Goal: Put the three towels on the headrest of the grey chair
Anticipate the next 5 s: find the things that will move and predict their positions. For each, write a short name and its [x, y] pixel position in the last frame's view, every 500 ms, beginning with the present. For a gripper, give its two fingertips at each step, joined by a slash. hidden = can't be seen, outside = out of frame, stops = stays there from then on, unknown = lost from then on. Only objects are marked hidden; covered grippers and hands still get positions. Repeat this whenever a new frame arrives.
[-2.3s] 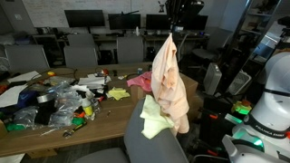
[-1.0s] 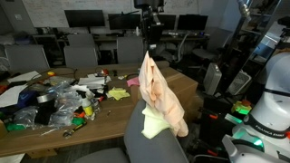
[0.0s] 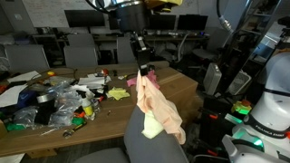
peach towel: [159, 106] [156, 107] [151, 107] [149, 108] [147, 109] [145, 110] [144, 111] [150, 122] [154, 127] stops
gripper: [145, 74]/[145, 74] [137, 75]/[137, 75] [124, 75]/[124, 76] [120, 76]/[120, 76] [119, 80]/[119, 80] [115, 81]/[115, 81] [108, 81]/[108, 81] [107, 81]/[106, 83] [109, 74]/[105, 82] [120, 46]/[113, 54] [140, 37]/[131, 42]

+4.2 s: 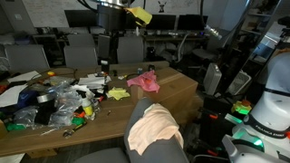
gripper: [112, 62]/[106, 71] [128, 39]/[120, 46] [148, 40]/[138, 45] [156, 49]/[146, 53] [152, 55]/[141, 58] [151, 62]/[141, 65] [150, 69]/[141, 71] [149, 74]/[139, 77] [150, 79]/[141, 82] [149, 75]/[140, 79] [149, 76]/[140, 80]

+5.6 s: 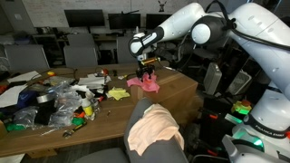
pink towel: [145, 82] [145, 82] [145, 81] [145, 76] [143, 65] [145, 60] [143, 67] [140, 82] [143, 98] [146, 102] [147, 103]
gripper: [150, 79]/[143, 82] [150, 79]/[147, 80] [149, 74]/[149, 74] [150, 63]/[149, 63] [148, 45]/[148, 45] [151, 31]/[150, 31] [150, 30]/[150, 31] [148, 41]/[148, 42] [153, 53]/[153, 54] [160, 60]/[161, 61] [165, 64]/[165, 64]

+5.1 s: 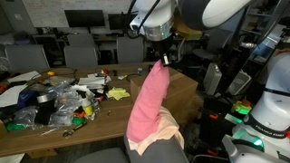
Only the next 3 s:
pink towel: [148, 103] [150, 104] [151, 103] [150, 107] [150, 117] stops
gripper: [166, 64]/[166, 64] [170, 65]/[170, 66] [172, 66]/[173, 67] [174, 64]/[175, 65] [175, 58]/[176, 67] [179, 44]/[175, 56] [191, 41]/[182, 48]

